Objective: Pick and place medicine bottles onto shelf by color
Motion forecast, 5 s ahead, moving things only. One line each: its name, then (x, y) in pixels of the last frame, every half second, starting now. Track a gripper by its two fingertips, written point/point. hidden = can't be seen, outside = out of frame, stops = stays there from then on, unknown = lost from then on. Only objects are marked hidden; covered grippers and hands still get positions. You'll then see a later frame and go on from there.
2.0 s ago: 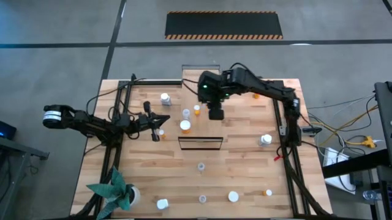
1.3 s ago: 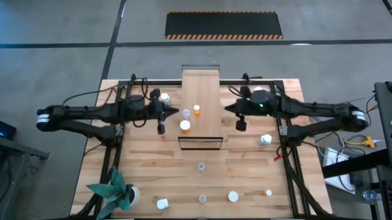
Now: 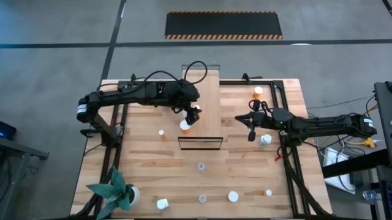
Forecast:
small orange pill bottle: (197, 110) (197, 110) (197, 110) (197, 110) (197, 110) (197, 109) (196, 107) (191, 103) (190, 102) stops
robot's left gripper: (197, 100)/(201, 110) (199, 101)/(204, 110) (199, 102)/(204, 111) (198, 103)/(201, 112) (197, 104)/(200, 113) (196, 105)/(197, 110) (195, 100)/(197, 104) (189, 99)/(191, 102) (188, 99)/(190, 102) stops

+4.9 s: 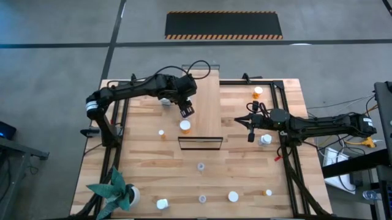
white medicine bottle: (165, 99) (165, 99) (165, 99) (165, 99) (165, 99) (165, 99) (165, 99) (165, 99) (169, 91) (174, 82) (181, 79)
robot's left gripper: (186, 97)/(189, 104) (185, 95)/(189, 102) (178, 89)/(182, 96) (165, 97)/(165, 98) (162, 94)/(163, 97) (163, 92)/(164, 100) (164, 93)/(164, 101) (164, 95)/(164, 100) (158, 92)/(161, 96) (161, 77)/(166, 79) (175, 78)/(180, 78)

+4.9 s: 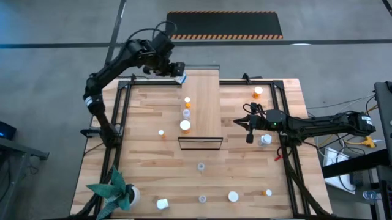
white medicine bottle: (180, 78) (184, 86) (186, 87) stops
robot's left gripper: (172, 75)/(178, 75) (178, 84)/(184, 84) (181, 86)/(187, 85) (180, 87)/(187, 86) (180, 87)/(187, 86) (180, 87)/(188, 86) (181, 87)/(189, 86) (180, 87)/(191, 86) (172, 77)/(180, 82) (177, 92)/(177, 92) (178, 97)/(178, 97)

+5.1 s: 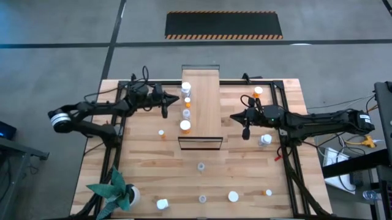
robot's left gripper: (179, 97)/(179, 97) (184, 96)/(184, 96) (187, 93)/(187, 93) (181, 95)/(181, 95) (173, 99)/(173, 99) (167, 105)/(167, 105) stops
robot's right gripper: (230, 116)/(230, 116) (230, 116)/(230, 116) (230, 116)/(230, 116) (230, 116)/(230, 116) (237, 115)/(238, 112) (253, 127)/(260, 122) (262, 139)/(268, 131) (266, 144)/(268, 133) (264, 144)/(266, 134) (266, 145)/(266, 139) (254, 138)/(259, 137)

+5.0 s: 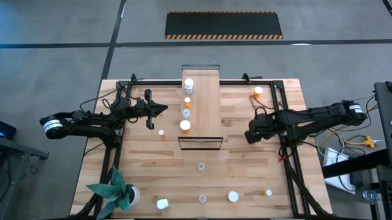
white medicine bottle: hidden (249, 136) (248, 136) (246, 135) (246, 136) (246, 136) (238, 119) (226, 97) (218, 93) (210, 90) (204, 87)
robot's right gripper: (254, 138)/(259, 137) (245, 134)/(252, 135) (242, 131)/(253, 129) (247, 135)/(248, 123) (247, 139)/(247, 126) (246, 136)/(247, 130) (244, 126)/(246, 120) (223, 93)/(225, 87) (206, 89)/(207, 83) (203, 88)/(205, 81) (202, 88)/(204, 80)

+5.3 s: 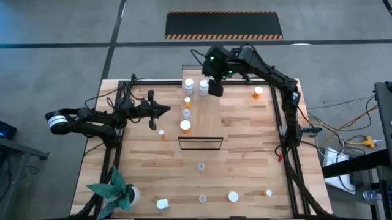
robot's left gripper: (170, 108)/(170, 108) (170, 108)/(170, 108) (170, 108)/(170, 108) (170, 108)/(170, 108) (170, 108)/(170, 108) (170, 108)/(170, 108) (171, 109)/(171, 109) (168, 113)/(168, 113) (164, 117)/(164, 117) (161, 123)/(162, 128) (159, 128)/(161, 137)
robot's right gripper: (209, 82)/(210, 75) (211, 91)/(211, 91) (207, 91)/(207, 90) (208, 88)/(208, 88) (208, 88)/(208, 87) (207, 84)/(207, 84) (215, 83)/(215, 83) (230, 91)/(230, 91) (233, 95)/(233, 95) stops

